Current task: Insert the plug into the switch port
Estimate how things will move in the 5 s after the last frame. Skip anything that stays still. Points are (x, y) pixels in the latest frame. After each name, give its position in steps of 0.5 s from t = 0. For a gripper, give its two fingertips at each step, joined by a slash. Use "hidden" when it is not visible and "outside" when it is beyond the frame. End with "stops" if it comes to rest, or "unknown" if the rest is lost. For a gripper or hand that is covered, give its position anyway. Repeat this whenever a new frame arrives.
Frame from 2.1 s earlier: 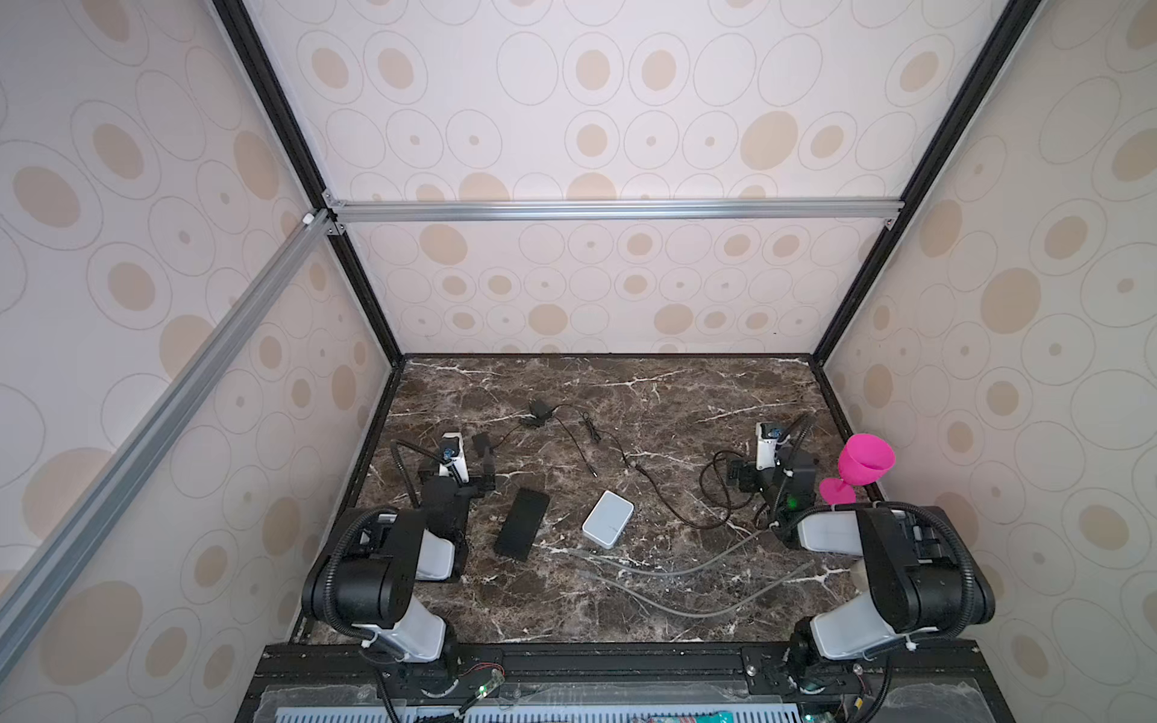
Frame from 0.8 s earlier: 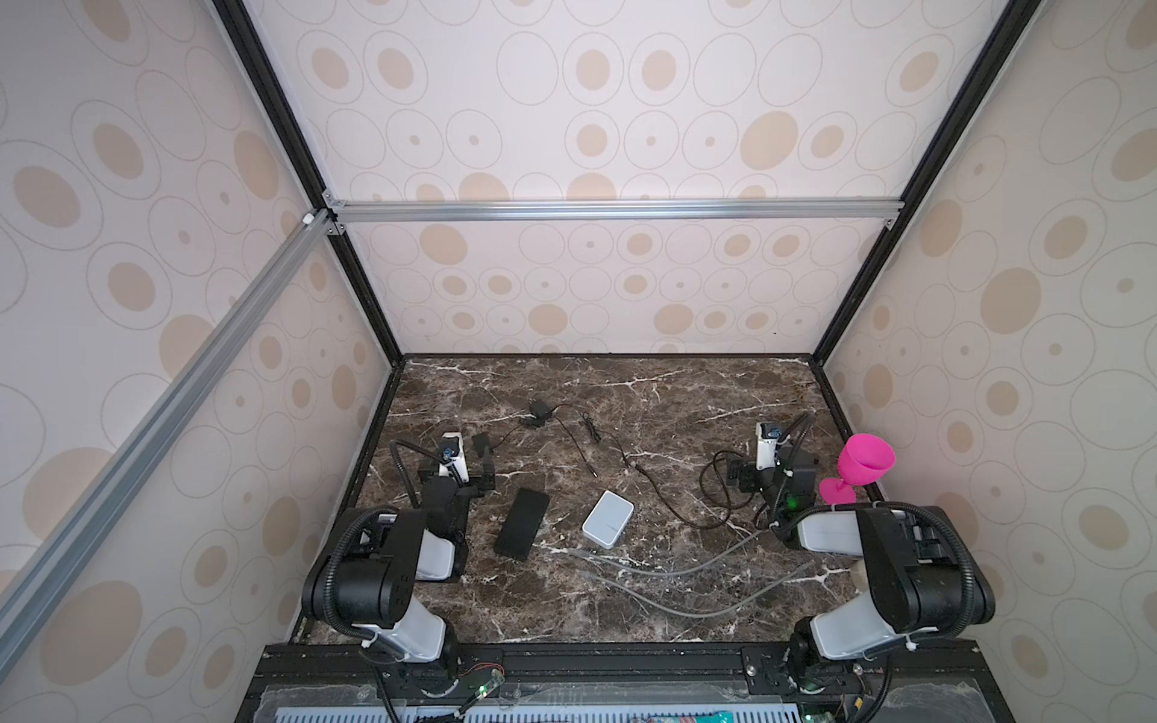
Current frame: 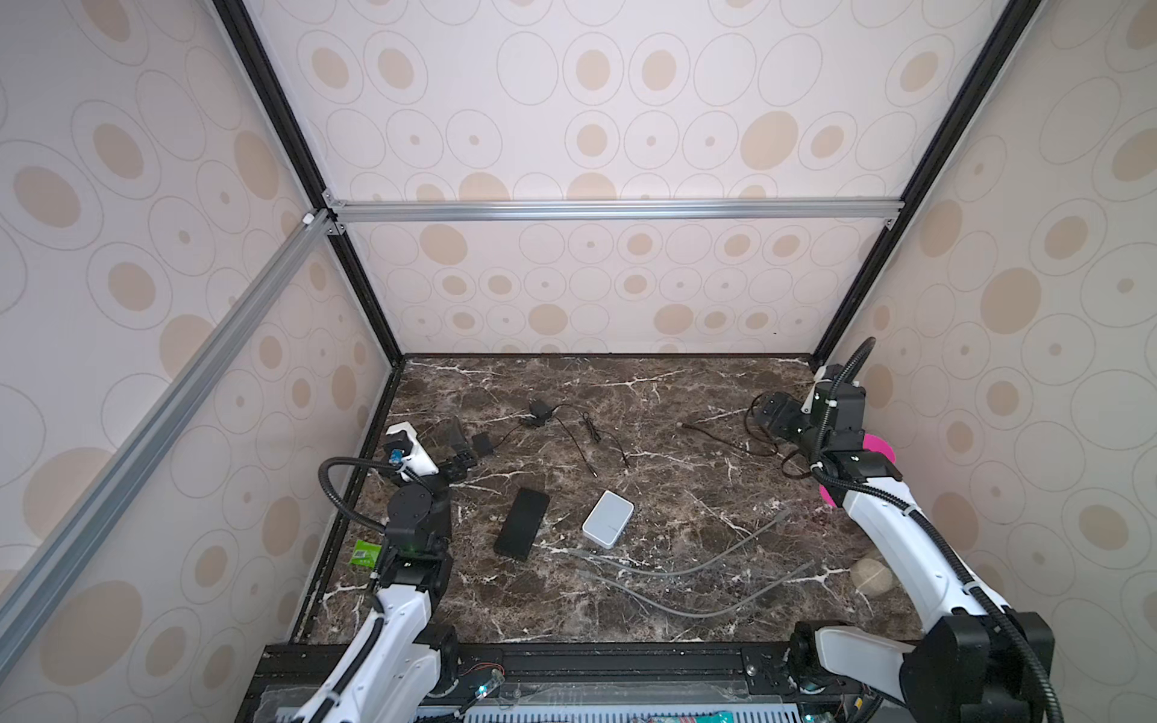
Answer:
black network switch: (523, 522) (523, 522) (523, 522) (523, 522) (523, 522) (523, 522) (523, 522) (525, 523) (532, 526) (555, 534) (577, 547)
grey ethernet cable: (682, 560) (682, 560) (682, 560) (682, 560) (682, 560) (682, 560) (682, 560) (682, 560) (682, 560) (690, 562) (705, 566)
left gripper: (439, 432)/(461, 425) (494, 468)/(521, 465) (504, 488)/(529, 499) (519, 510)/(550, 523) (517, 514)/(550, 527) (510, 518)/(542, 531) (508, 520)/(539, 533) (509, 523)/(540, 534) (515, 529)/(547, 538) (537, 539)/(569, 548) (559, 549)/(589, 561)
right gripper: (754, 416)/(767, 398) (669, 454)/(683, 437) (655, 528)/(662, 508) (641, 543)/(647, 525) (633, 550)/(637, 532) (609, 569)/(602, 553) (602, 573)/(592, 557) (604, 575)/(593, 559) (616, 569)/(606, 552) (630, 564)/(619, 545) (633, 564)/(623, 544)

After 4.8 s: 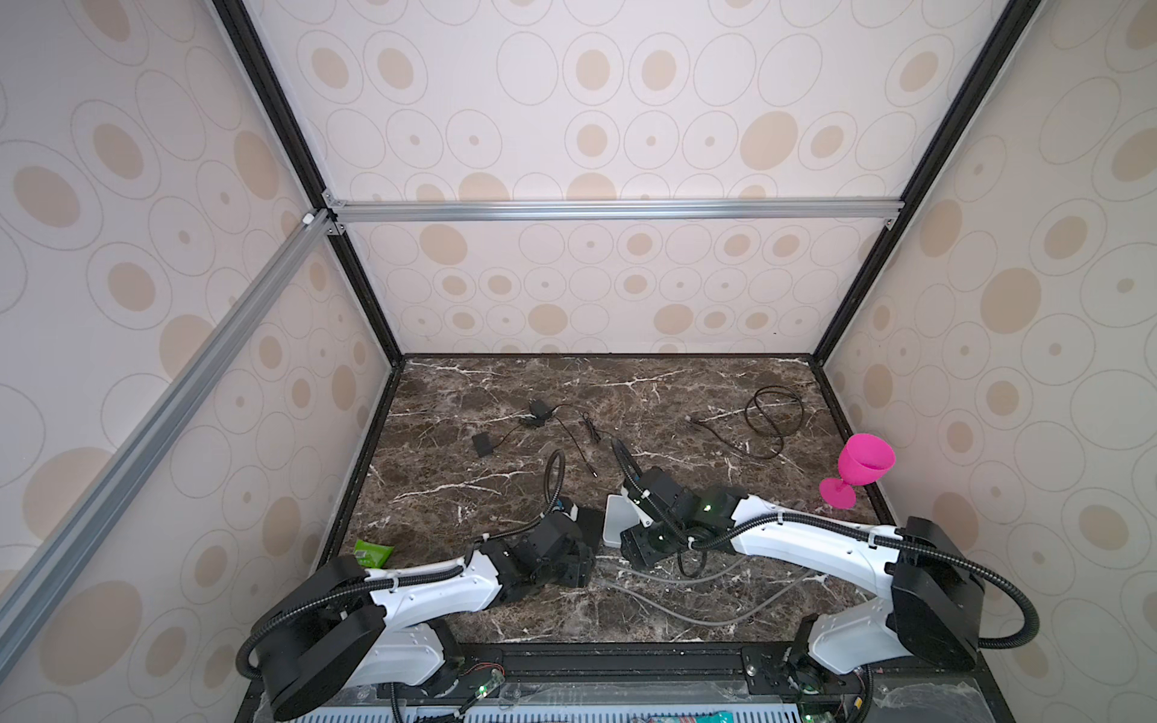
black power adapter with plug: (483, 443) (483, 443) (483, 443) (483, 443) (483, 443) (499, 446) (540, 452) (580, 459) stops
left gripper: (562, 548)/(593, 559) (553, 551)/(584, 566) (559, 533)/(586, 535) (554, 518)/(578, 512) (532, 508)/(555, 500) (526, 506)/(547, 501) (545, 515)/(565, 519) (564, 524)/(582, 537) (577, 525)/(595, 540) (577, 516)/(595, 532) (575, 508)/(590, 521)
right gripper: (633, 566)/(622, 546) (634, 560)/(624, 540) (605, 507)/(598, 490) (585, 472)/(579, 458) (577, 465)/(572, 455) (582, 464)/(577, 457) (603, 471)/(600, 464) (624, 479)/(624, 472) (611, 483)/(611, 477) (600, 484)/(600, 479) (594, 484)/(594, 479)

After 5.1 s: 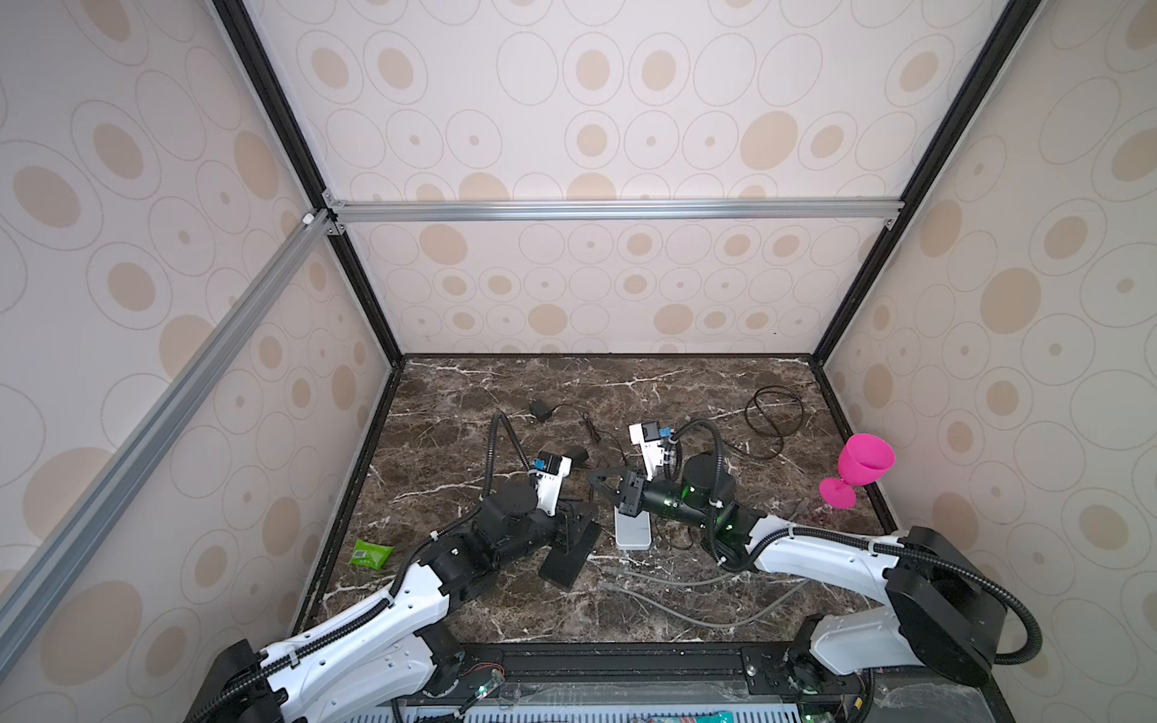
right gripper: (593, 484)/(593, 479) (591, 484)/(591, 479) (591, 484)/(591, 479) (591, 484)/(591, 479) (592, 485)/(592, 479) (597, 486)/(598, 477) (611, 496)/(612, 485) (615, 505)/(615, 497) (619, 501)/(619, 495) (644, 519)/(644, 514) (639, 528)/(639, 522)

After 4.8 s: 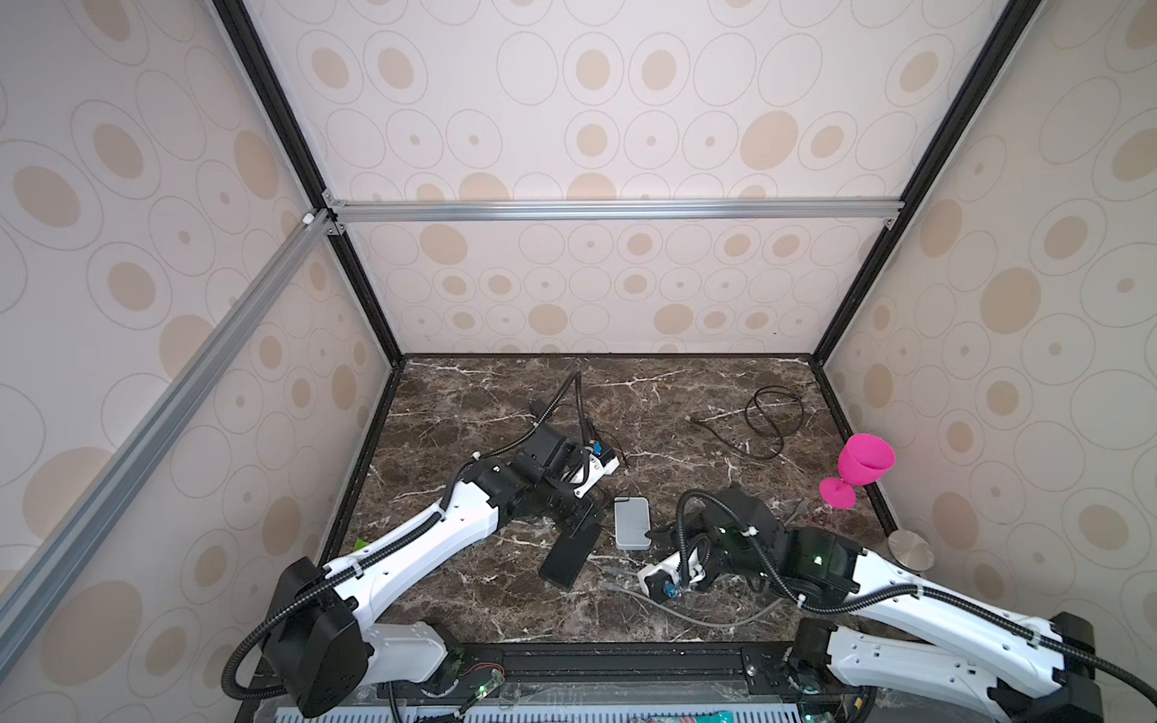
left gripper: (584, 510)/(593, 517) (591, 519)/(602, 524) (591, 520)/(602, 525) (591, 521)/(602, 526) (591, 521)/(602, 526) (579, 508)/(590, 513) (575, 510)/(584, 516) (586, 508)/(593, 515) (601, 492)/(605, 499) (616, 476)/(617, 483) (623, 471)/(623, 477)
right gripper: (647, 537)/(647, 531) (625, 515)/(625, 508) (615, 514)/(615, 507) (605, 513)/(605, 506) (599, 517)/(599, 509) (610, 512)/(610, 505) (635, 486)/(635, 479) (641, 473)/(641, 466) (635, 476)/(635, 469) (628, 478)/(628, 472) (626, 479)/(626, 474)

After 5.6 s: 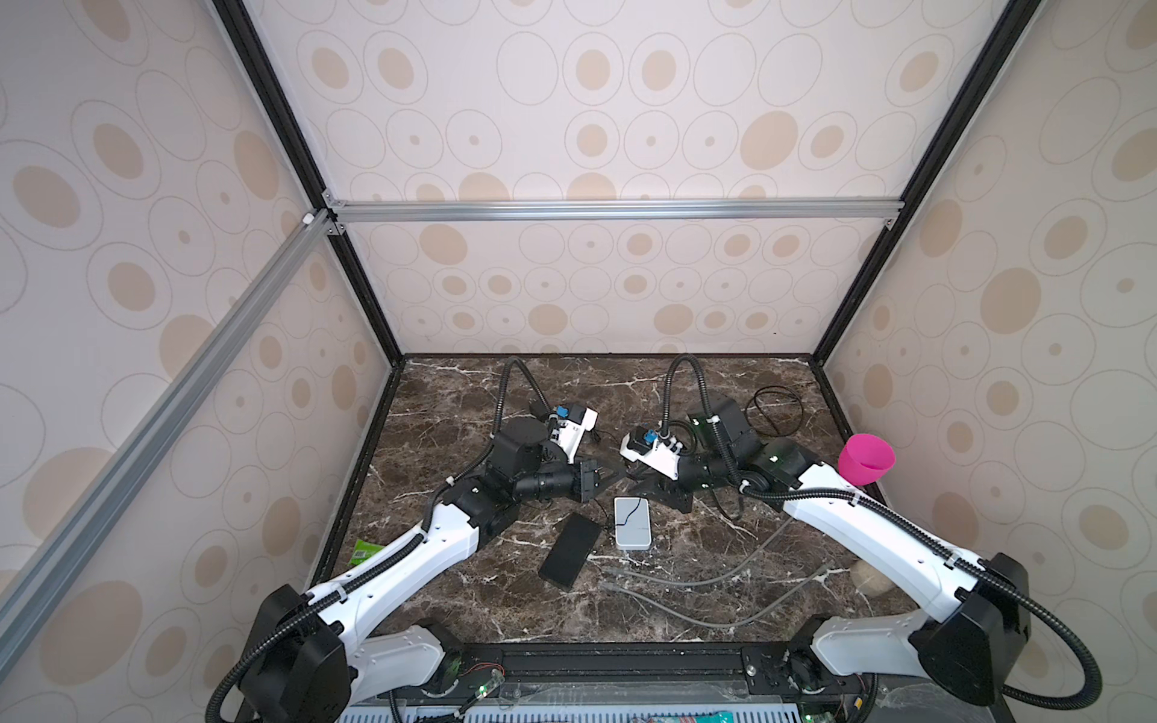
black network switch: (569, 551) (569, 551) (569, 551) (569, 551) (569, 551) (569, 551) (568, 551) (561, 523) (545, 531) (535, 551) (526, 571)
left gripper: (624, 472)/(624, 477) (624, 472)/(624, 477) (624, 472)/(624, 477) (618, 467)/(618, 485) (590, 482)/(595, 505) (567, 524)/(594, 542) (559, 538)/(592, 554) (551, 512)/(582, 532) (540, 517)/(554, 548) (534, 535)/(541, 570) (528, 553)/(532, 591)
right gripper: (627, 479)/(627, 474) (628, 479)/(628, 474) (629, 479)/(629, 474) (629, 479)/(629, 474) (636, 478)/(636, 472) (645, 483)/(645, 478) stops

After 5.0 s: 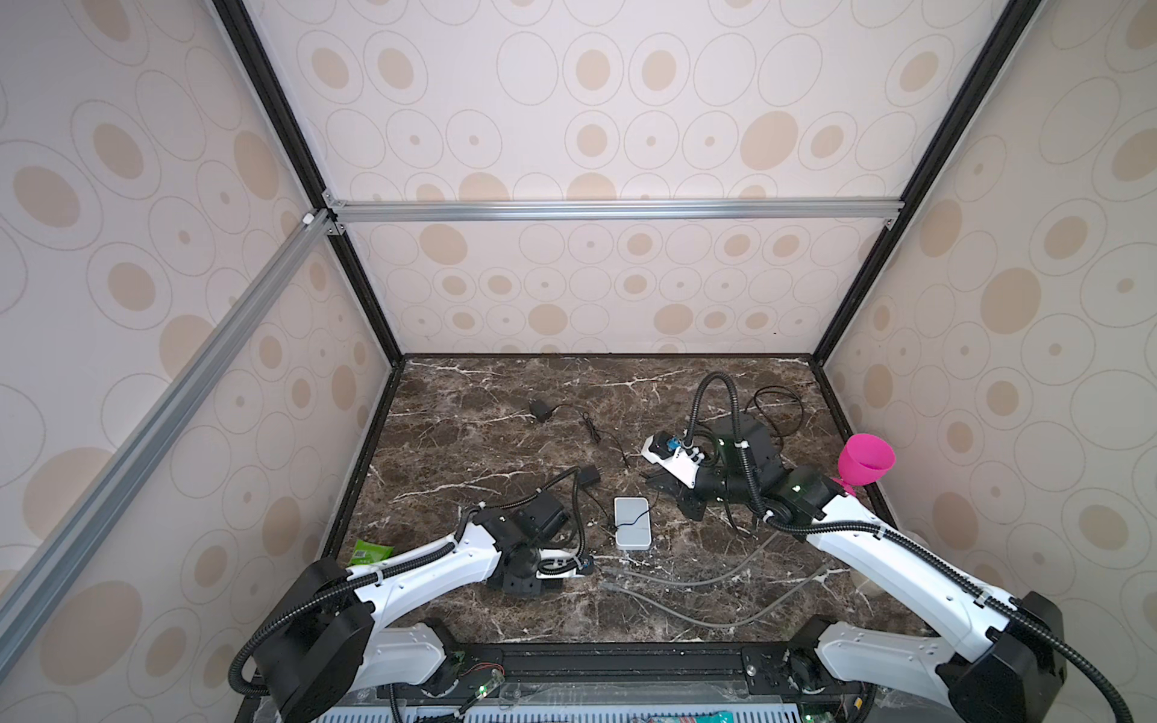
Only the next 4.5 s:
black network switch: (526, 571) (529, 568) (530, 568) (529, 567) (529, 567) (528, 566) (526, 560) (524, 550) (522, 542) (518, 540)
left gripper: (528, 553)/(532, 591) (534, 552)/(537, 591) (526, 482)/(543, 489) (526, 467)/(549, 463) (534, 504)/(553, 512) (543, 542)/(557, 561) (538, 547)/(545, 572) (525, 531)/(522, 559) (513, 518)/(502, 547) (504, 516)/(492, 545)
right gripper: (651, 483)/(651, 477) (629, 437)/(629, 431) (604, 481)/(604, 474) (588, 523)/(588, 516) (580, 542)/(580, 535) (573, 562)/(573, 554) (568, 563)/(568, 556) (566, 552)/(566, 545) (563, 542)/(563, 535) (559, 535)/(559, 527)

